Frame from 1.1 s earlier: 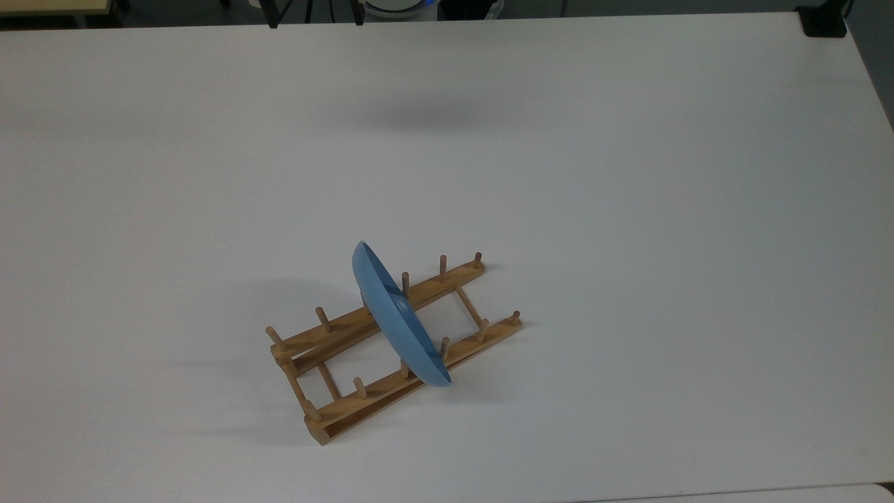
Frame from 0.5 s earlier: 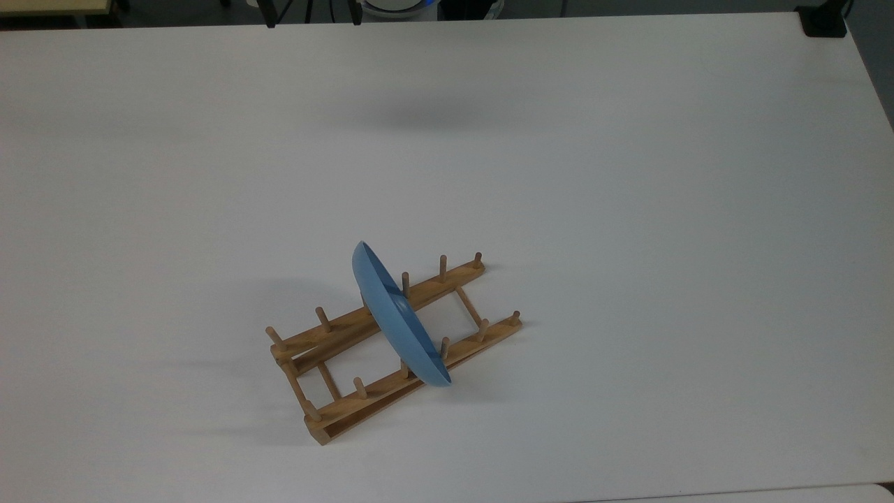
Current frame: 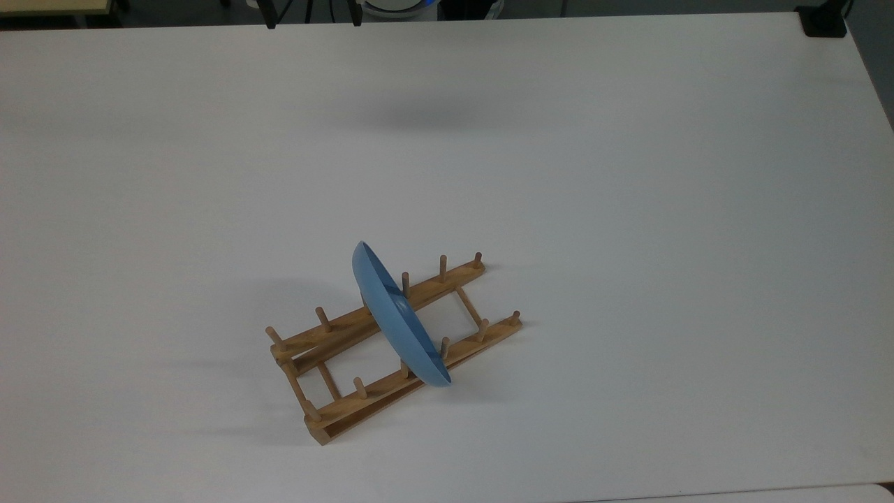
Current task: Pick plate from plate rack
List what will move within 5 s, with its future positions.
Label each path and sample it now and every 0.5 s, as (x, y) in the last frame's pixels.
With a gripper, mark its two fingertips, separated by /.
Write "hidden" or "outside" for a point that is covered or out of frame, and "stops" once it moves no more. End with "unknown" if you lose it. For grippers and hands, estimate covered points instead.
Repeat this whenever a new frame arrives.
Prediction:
blue plate: (400, 314) (400, 314) (400, 314) (400, 314) (400, 314) (400, 314) (401, 314) (415, 317) (355, 269) (325, 129) (312, 115)
gripper: (278, 31)/(355, 28) (277, 30)/(355, 28) (277, 31)/(355, 28) (281, 58)/(360, 48) (278, 167)/(364, 160) (314, 255)/(395, 256) (353, 279)/(383, 280) (362, 280)/(368, 280) (296, 222)/(303, 223) (258, 102)/(265, 101) (247, 113)/(252, 111)

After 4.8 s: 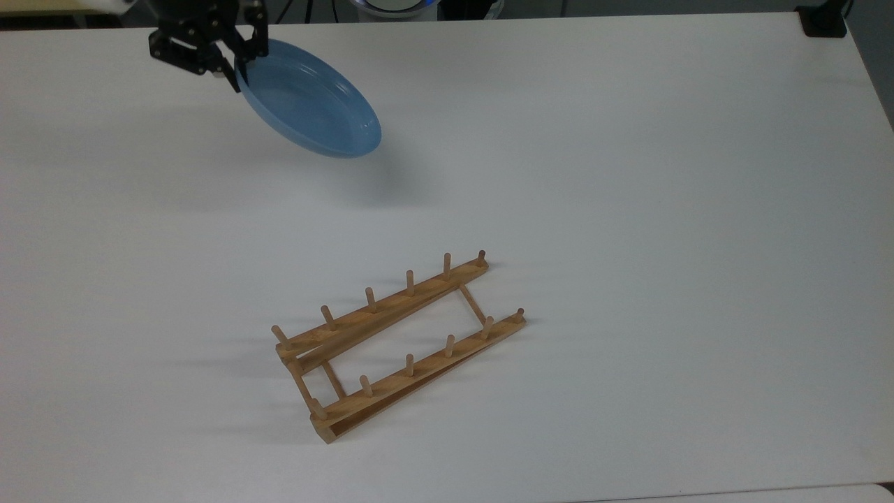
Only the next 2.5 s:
blue plate: (307, 98) (319, 139) (324, 161) (322, 168) stops
gripper: (243, 94)/(249, 93) (261, 150)/(265, 149) (263, 172)/(271, 169) (206, 162)/(261, 147) (239, 38)/(308, 40) outside/(360, 2)

